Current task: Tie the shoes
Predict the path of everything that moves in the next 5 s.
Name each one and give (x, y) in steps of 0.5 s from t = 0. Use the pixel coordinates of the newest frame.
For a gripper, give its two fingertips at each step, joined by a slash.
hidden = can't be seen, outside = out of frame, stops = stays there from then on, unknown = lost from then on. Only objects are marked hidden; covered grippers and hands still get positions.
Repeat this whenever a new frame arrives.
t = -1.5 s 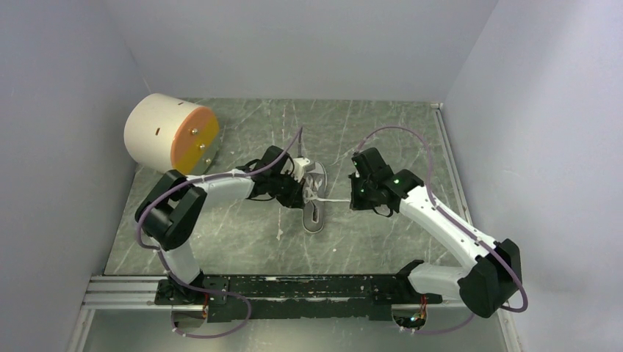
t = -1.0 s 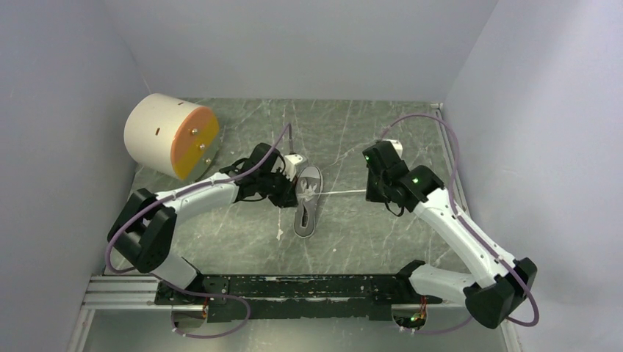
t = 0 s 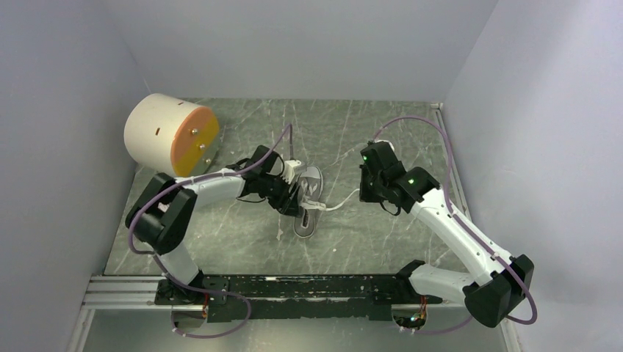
robot's left gripper: (293, 209)/(300, 215) (288, 198)/(288, 198) (276, 190)/(276, 190) (254, 192)/(254, 192) (240, 205)/(241, 205) (236, 214)/(237, 214) (237, 217)/(237, 217) (232, 215)/(233, 215) (231, 214)/(251, 215) (276, 182)/(293, 182) (293, 194)/(304, 190)
robot's right gripper: (362, 194)/(362, 194) (364, 195)/(364, 195) (363, 192)/(363, 192) (371, 199)/(371, 199) (383, 206)/(383, 206) (384, 216)/(384, 216) (392, 207)/(392, 207) (400, 199)/(400, 199) (382, 187)/(397, 193) (320, 185)/(339, 186) (309, 190)/(319, 196)

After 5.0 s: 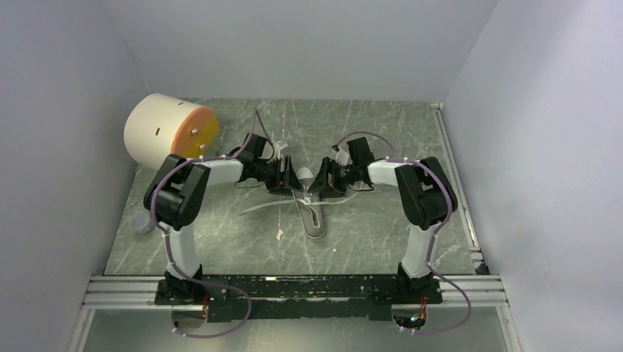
robot's left gripper: (293, 194)/(304, 190) (297, 185)/(312, 182) (297, 196)/(303, 210) (298, 199)/(300, 205) (293, 193)/(298, 204) (302, 196)/(302, 197) (301, 194)/(301, 194) (305, 196)/(305, 196) (308, 196)/(308, 197) (308, 198)/(308, 198) (308, 205)/(308, 205)
robot's right gripper: (309, 191)/(319, 196) (313, 178)/(328, 184) (333, 187)/(355, 182) (340, 193)/(363, 189) (351, 189)/(372, 192) (354, 187)/(374, 192) (345, 191)/(364, 195) (356, 190)/(363, 192) (339, 167)/(339, 167) (281, 172)/(281, 172) (273, 201)/(274, 201)

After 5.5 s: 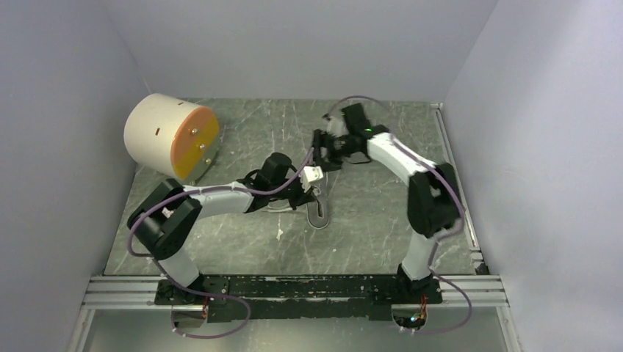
robot's right gripper: (301, 169)/(314, 172) (315, 203)/(327, 187) (299, 222)/(299, 202) (277, 216)/(276, 210) (280, 209)/(278, 203) (277, 205)/(276, 201) (273, 207)/(273, 207) (271, 204)/(271, 204) (289, 211)/(289, 211) (301, 217)/(305, 213) (290, 219)/(298, 211)

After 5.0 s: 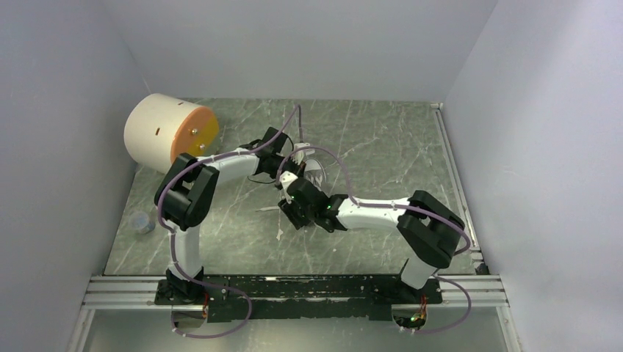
robot's left gripper: (307, 195)/(307, 195) (307, 195)/(307, 195) (305, 194)/(305, 194) (306, 193)/(306, 193) (306, 191)/(306, 192) (306, 193)/(306, 194) (306, 194)/(306, 194) (306, 195)/(306, 195) (306, 208)/(306, 209) (303, 210)/(306, 212) (304, 185)/(313, 192)
robot's right gripper: (290, 218)/(298, 211) (291, 216)/(291, 216) (308, 218)/(308, 218) (346, 207)/(346, 207) (366, 201)/(366, 201) (339, 205)/(354, 204) (320, 199)/(327, 194) (323, 195)/(323, 195) (323, 192)/(323, 192) (326, 198)/(326, 198) (326, 201)/(326, 201)

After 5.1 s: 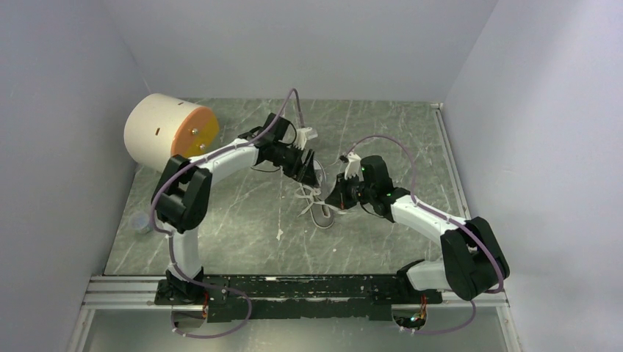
robot's left gripper: (309, 181)/(318, 186) (314, 195)/(319, 195) (315, 197)/(317, 198) (314, 196)/(320, 197) (312, 194)/(319, 196) (310, 191)/(317, 192) (307, 184)/(315, 185) (320, 170)/(335, 176) (316, 184)/(317, 185) (309, 198)/(310, 198) (305, 194)/(310, 195)

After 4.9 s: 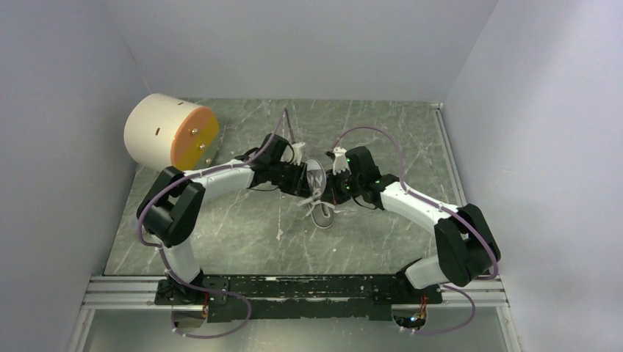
robot's left gripper: (307, 195)/(312, 196) (306, 192)/(316, 195) (308, 193)/(317, 196) (309, 199)/(316, 201) (313, 198)/(315, 199) (313, 199)/(314, 199) (313, 199)/(315, 200) (316, 196)/(317, 196) stops
robot's right gripper: (322, 198)/(322, 198) (321, 197)/(321, 197) (319, 192)/(319, 192) (319, 191)/(319, 191) (320, 189)/(323, 188) (317, 190)/(322, 189) (319, 187)/(319, 187) (320, 187)/(321, 187) (319, 192)/(319, 192) (312, 196)/(314, 196) (318, 186)/(324, 184)

